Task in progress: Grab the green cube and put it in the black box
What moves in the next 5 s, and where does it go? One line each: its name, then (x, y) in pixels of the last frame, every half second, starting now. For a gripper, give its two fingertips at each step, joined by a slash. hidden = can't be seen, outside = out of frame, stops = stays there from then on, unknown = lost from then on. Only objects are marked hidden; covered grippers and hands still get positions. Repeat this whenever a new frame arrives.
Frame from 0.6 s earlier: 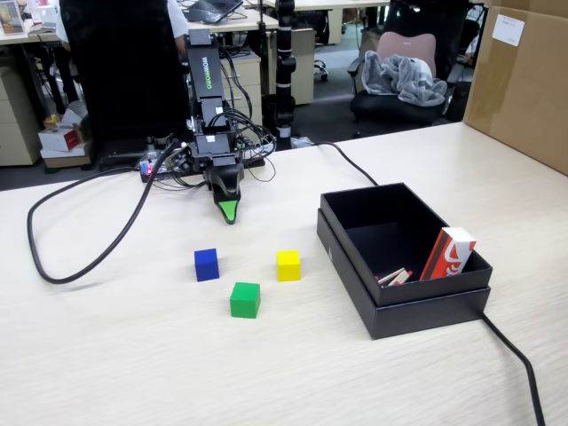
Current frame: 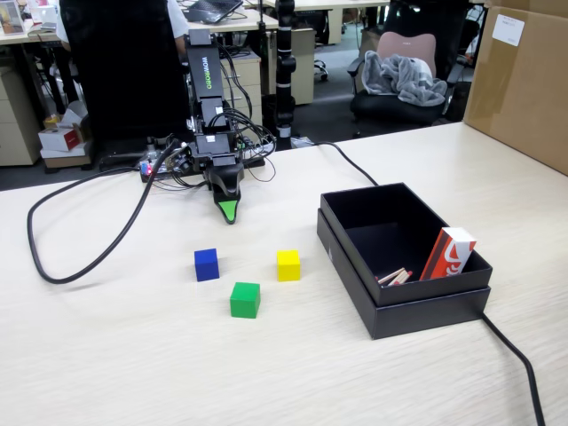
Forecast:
green cube: (245, 300) (245, 300) (245, 300) (245, 300) (245, 300) (245, 300) (245, 300) (245, 299) (245, 288) (281, 244) (372, 170)
black robot gripper: (231, 223)/(230, 199) (231, 223)/(231, 199) (232, 223)/(232, 199) (233, 223)/(233, 199) (240, 216)/(238, 201) (250, 208)/(241, 206) (254, 257)/(243, 269) (253, 287)/(245, 305) (249, 283)/(247, 301) (282, 242)/(287, 256) (366, 170)/(387, 172)

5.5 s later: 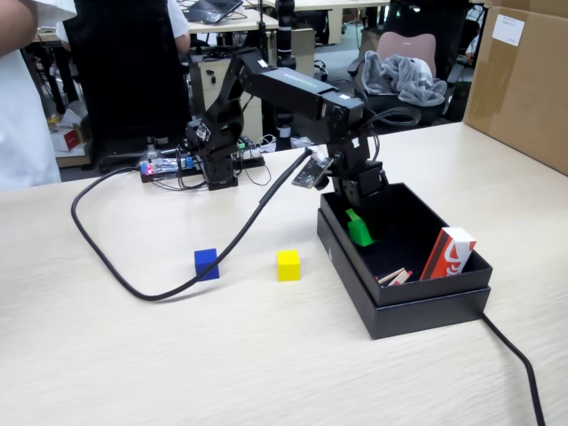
green cube: (364, 232) (363, 247) stops
black robot gripper: (360, 231)/(380, 237) (359, 241)/(382, 248) (333, 196)/(354, 183) (262, 180)/(267, 157) (229, 207)/(227, 185) (231, 222)/(230, 200) stops

